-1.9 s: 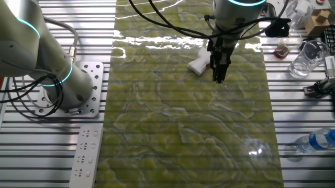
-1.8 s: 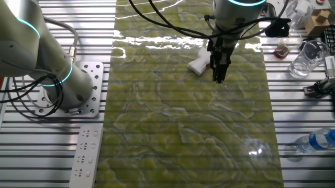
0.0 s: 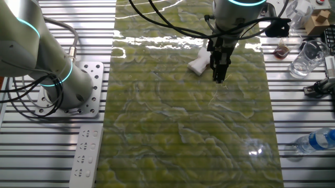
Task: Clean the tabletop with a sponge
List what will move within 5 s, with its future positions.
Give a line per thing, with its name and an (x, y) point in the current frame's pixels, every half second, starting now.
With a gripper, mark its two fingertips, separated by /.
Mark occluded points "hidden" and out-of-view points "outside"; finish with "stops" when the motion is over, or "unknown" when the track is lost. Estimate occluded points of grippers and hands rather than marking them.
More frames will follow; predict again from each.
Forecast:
gripper: (213, 52)/(215, 80) (212, 57)/(215, 77) (212, 65)/(214, 70) (212, 67)/(212, 67) stops

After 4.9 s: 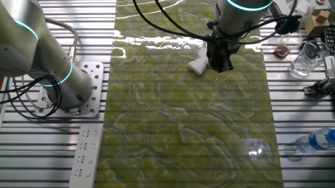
gripper: (212, 67)/(212, 67) (212, 67)/(212, 67) (211, 68)/(211, 68) (211, 68)/(211, 68) (211, 66)/(211, 66) (205, 61)/(205, 61) (196, 59)/(196, 59) (194, 57)/(195, 59) (192, 55)/(196, 63) (189, 54)/(198, 68) (186, 55)/(199, 71)

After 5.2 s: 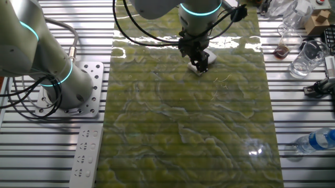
gripper: (185, 57)/(198, 71) (183, 58)/(198, 71) (185, 57)/(201, 69) (188, 59)/(199, 67) (191, 61)/(200, 67) (192, 60)/(206, 70) (190, 59)/(206, 70) (189, 59)/(206, 71) (187, 58)/(206, 71) (189, 61)/(204, 71) (190, 62)/(202, 71)

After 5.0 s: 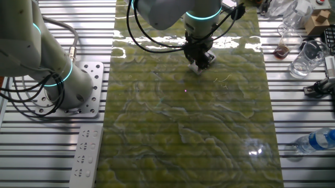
white sponge: (202, 62) (206, 68) (208, 79) (208, 88) (210, 92) (212, 93) (213, 93) (213, 93) (213, 93) (214, 95) (213, 101)
gripper: (192, 64)/(201, 70) (199, 74)/(200, 74) (201, 86)/(202, 87) (202, 95)/(203, 96) (203, 98)/(204, 99) (206, 98)/(207, 99) (207, 98)/(209, 98) (205, 98)/(206, 99) (205, 97)/(206, 98) (204, 101)/(205, 102) (203, 105)/(204, 106)

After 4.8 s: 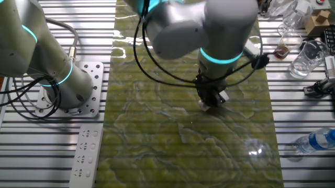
white sponge: (214, 99) (213, 103) (214, 104) (215, 105) (217, 105) (219, 102) (221, 99) (220, 95) (219, 90) (217, 86) (216, 82)
gripper: (204, 104)/(205, 105) (204, 106)/(205, 107) (205, 109)/(206, 110) (207, 110)/(208, 111) (208, 108)/(209, 109) (210, 103)/(211, 104) (210, 99)/(211, 100) (210, 96)/(211, 97) (209, 93)/(210, 94) (208, 88)/(209, 89) (207, 83)/(207, 84)

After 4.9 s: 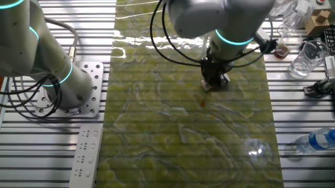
white sponge: (216, 81) (216, 85) (216, 88) (217, 90) (217, 92) (218, 87) (220, 84) (218, 84) (214, 87) (210, 90) (207, 93)
gripper: (207, 84)/(208, 85) (207, 87)/(208, 88) (209, 94)/(210, 95) (209, 99)/(210, 100) (209, 97)/(210, 98) (210, 90)/(211, 91) (212, 86)/(213, 87) (211, 86)/(211, 87) (208, 89)/(209, 90) (203, 94)/(203, 95) (198, 97)/(199, 98)

